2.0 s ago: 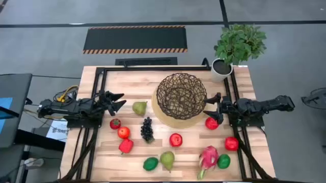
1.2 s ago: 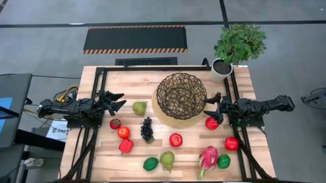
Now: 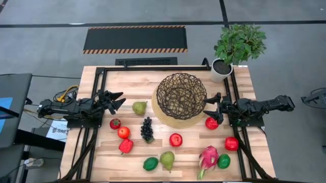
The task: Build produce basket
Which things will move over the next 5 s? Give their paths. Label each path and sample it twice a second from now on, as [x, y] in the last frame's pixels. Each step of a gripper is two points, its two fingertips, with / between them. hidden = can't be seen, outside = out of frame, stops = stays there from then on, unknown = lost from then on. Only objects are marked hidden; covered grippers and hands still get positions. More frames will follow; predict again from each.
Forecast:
robot's left gripper: [123, 94]/[126, 99] [124, 94]/[124, 97] [123, 93]/[122, 93] [122, 91]/[121, 90] [121, 89]/[117, 87] [113, 81]/[108, 81] [121, 84]/[123, 85] stops
robot's right gripper: [203, 112]/[203, 101] [203, 108]/[203, 98] [203, 101]/[203, 97] [203, 98]/[204, 95] [208, 94]/[206, 91] [201, 88]/[209, 84] [207, 112]/[218, 107] [210, 124]/[221, 121] [207, 124]/[218, 121] [208, 124]/[217, 122] [206, 126]/[214, 123]

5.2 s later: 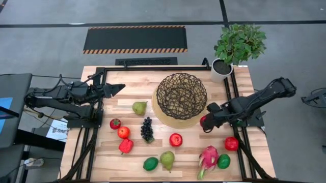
red pomegranate: [206, 121] [196, 110] [189, 95] [187, 93] [186, 95] stops
green pear: [140, 108] [140, 108] [140, 108] [140, 108] [140, 108] [140, 108] [140, 108] [140, 108] [140, 107] [140, 106] [139, 98]
robot's left gripper: [123, 85]/[126, 85] [123, 85]/[126, 85] [123, 85]/[126, 85] [123, 85]/[126, 86] [126, 89]/[130, 91] [123, 100]/[130, 102] [118, 101]/[124, 101] stops
robot's right gripper: [205, 127]/[213, 124] [193, 113]/[199, 109] [185, 96]/[193, 92] [183, 96]/[192, 92] [181, 99]/[191, 93] [159, 97]/[167, 89] [138, 105]/[144, 94] [135, 111]/[139, 100] [136, 111]/[141, 101] [140, 109]/[142, 103] [137, 102]/[140, 97]

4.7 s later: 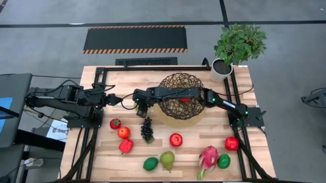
green pear: [141, 106] [138, 92] [152, 92] [165, 92] [171, 93] stops
robot's left gripper: [116, 100]/[123, 100] [116, 100]/[123, 99] [116, 99]/[123, 99] [116, 99]/[123, 99] [116, 99]/[123, 99] [117, 107]/[124, 110] [106, 122]/[114, 129] [108, 120]/[117, 126] [109, 122]/[118, 128] [111, 124]/[119, 130] [114, 127]/[120, 130]
robot's right gripper: [140, 109]/[143, 104] [140, 93]/[143, 88] [168, 86]/[172, 80] [172, 97]/[176, 91] [172, 96]/[176, 90] [170, 95]/[177, 86] [172, 94]/[178, 84] [171, 99]/[177, 88] [171, 99]/[177, 88] [171, 101]/[177, 90] [171, 103]/[176, 92]

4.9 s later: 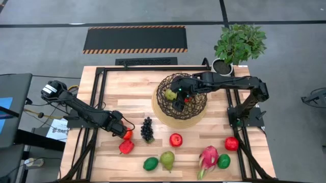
red strawberry: [118, 124] [126, 111] [135, 98] [142, 88] [149, 91] [151, 91] [150, 90] [150, 90] [149, 89] hidden hidden
robot's left gripper: [113, 127]/[119, 130] [121, 125]/[126, 128] [136, 98]/[139, 100] [146, 96]/[147, 97] [152, 97]/[152, 99] [152, 96]/[152, 98] [152, 95]/[152, 97] [152, 95]/[152, 97] [152, 94]/[152, 96] [150, 90]/[152, 93] [143, 90]/[147, 94]
robot's right gripper: [171, 103]/[176, 92] [169, 102]/[174, 91] [167, 100]/[167, 85] [157, 105]/[155, 86] [154, 104]/[153, 85] [153, 104]/[153, 83] [152, 101]/[153, 81] [151, 98]/[152, 81] [151, 96]/[151, 83] [164, 83]/[166, 71] [192, 93]/[196, 85]

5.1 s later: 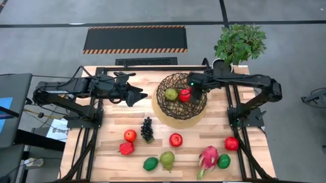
orange-red round fruit: [130, 136] [130, 136] [130, 136] [130, 136] [131, 136] [133, 134] [136, 130] [140, 118] [144, 101] [147, 92] [152, 87]
robot's left gripper: [143, 90]/[147, 95] [139, 94]/[144, 99] [126, 110]/[133, 115] [123, 126]/[130, 130] [125, 132]/[132, 139] [128, 134]/[135, 140] [130, 131]/[136, 135] [134, 120]/[140, 123] [143, 101]/[144, 102] [146, 95]/[146, 95] [151, 91]/[149, 91]
robot's right gripper: [193, 96]/[197, 88] [192, 102]/[197, 94] [192, 104]/[198, 93] [192, 104]/[197, 94] [191, 104]/[196, 93] [191, 105]/[196, 94] [191, 104]/[195, 92] [183, 97]/[188, 85] [171, 96]/[172, 82] [168, 98]/[166, 79] [166, 95]/[166, 75]

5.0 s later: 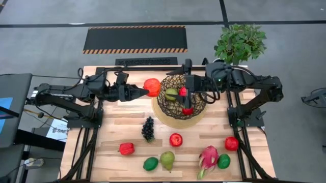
red pomegranate: [185, 93] [185, 93] [185, 93] [185, 93] [185, 93] [185, 93] [185, 93] [181, 88] [179, 85] stops
orange-red round fruit: [152, 87] [165, 89] [171, 89] [176, 83] [180, 76] [189, 84] [194, 94] [187, 96] [182, 97] stops
robot's left gripper: [151, 91]/[149, 91] [163, 92]/[162, 93] [167, 92]/[167, 94] [168, 91]/[167, 92] [164, 84]/[164, 87] [148, 89]/[152, 94] [144, 98]/[148, 104] [137, 108]/[141, 115] [121, 130]/[127, 139] [121, 144]/[125, 154] [125, 142]/[128, 154]
robot's right gripper: [166, 95]/[166, 75] [167, 100]/[166, 79] [167, 100]/[167, 80] [167, 95]/[167, 79] [170, 82]/[173, 67] [181, 91]/[185, 81] [188, 100]/[193, 90] [191, 102]/[196, 91] [186, 103]/[190, 91] stops

